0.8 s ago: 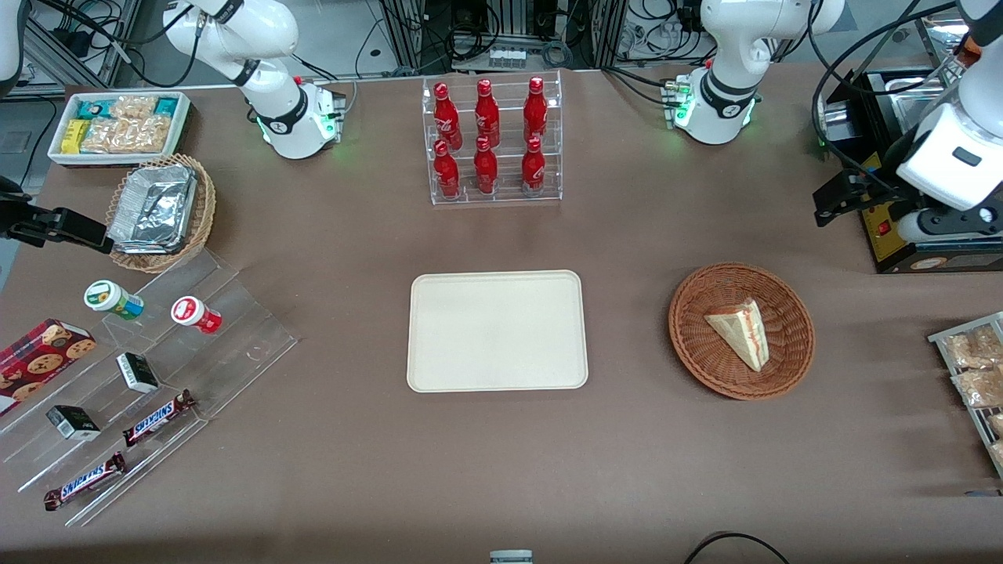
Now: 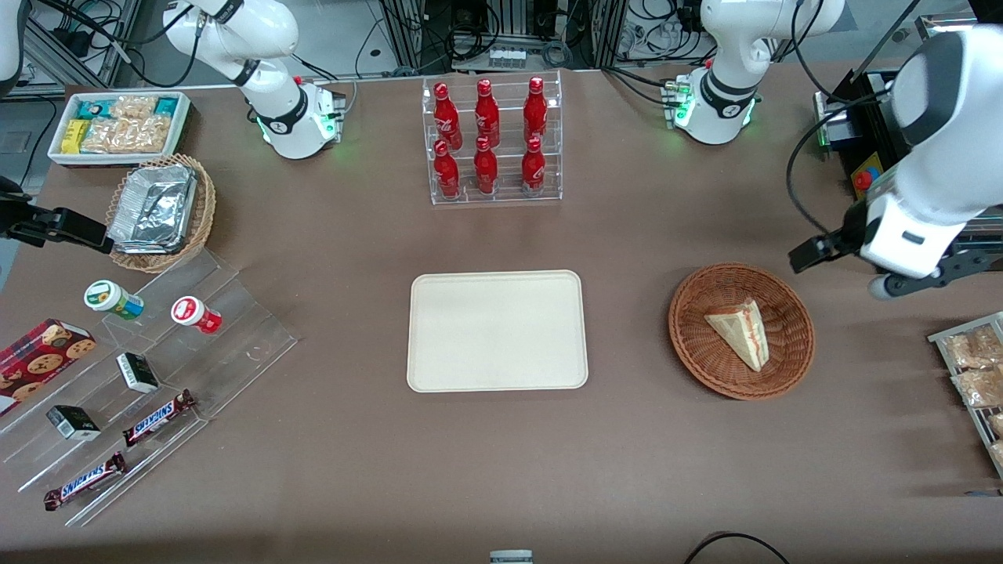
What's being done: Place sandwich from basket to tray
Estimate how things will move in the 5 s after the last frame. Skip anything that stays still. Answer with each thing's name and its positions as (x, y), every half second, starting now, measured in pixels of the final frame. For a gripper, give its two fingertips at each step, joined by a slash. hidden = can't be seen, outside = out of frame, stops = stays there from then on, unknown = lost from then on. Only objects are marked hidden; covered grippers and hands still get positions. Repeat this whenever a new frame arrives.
triangular sandwich: (741, 331) (741, 331) (741, 331) (741, 331) (741, 331) (741, 331) (732, 328) (654, 323) (577, 324) (535, 331) (528, 335)
gripper: (797, 266)/(851, 249) (764, 294)/(803, 269) (747, 304)/(784, 281) (739, 320)/(773, 298) (731, 333)/(763, 310) (734, 330)/(747, 320) (729, 318)/(738, 314) (644, 296)/(653, 295) (572, 295)/(581, 295) (529, 309)/(537, 309) (526, 320)/(534, 320)

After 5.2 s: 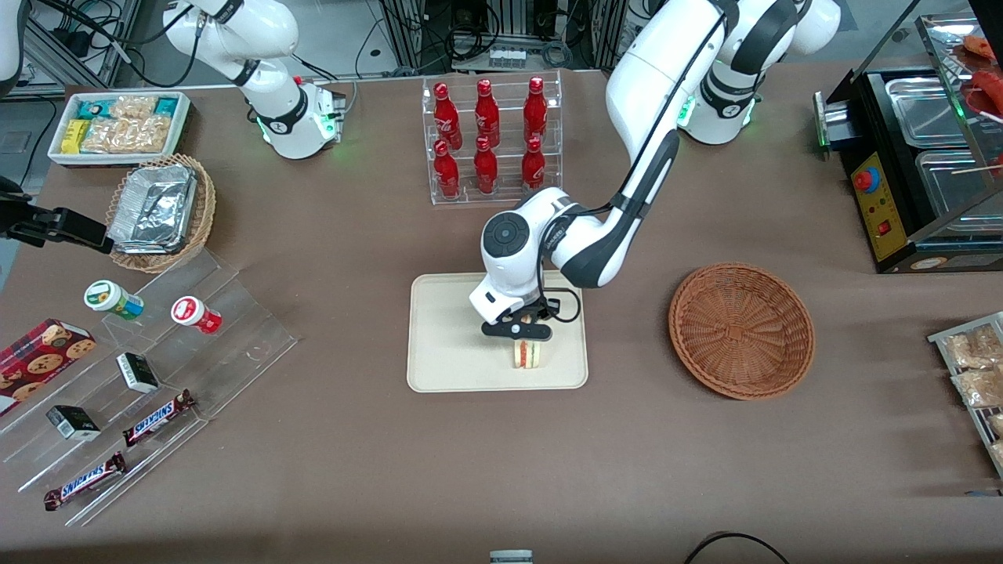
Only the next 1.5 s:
gripper: (525, 321)/(535, 321) (513, 323)/(551, 323) (540, 335)/(589, 332) (648, 349)/(703, 347)

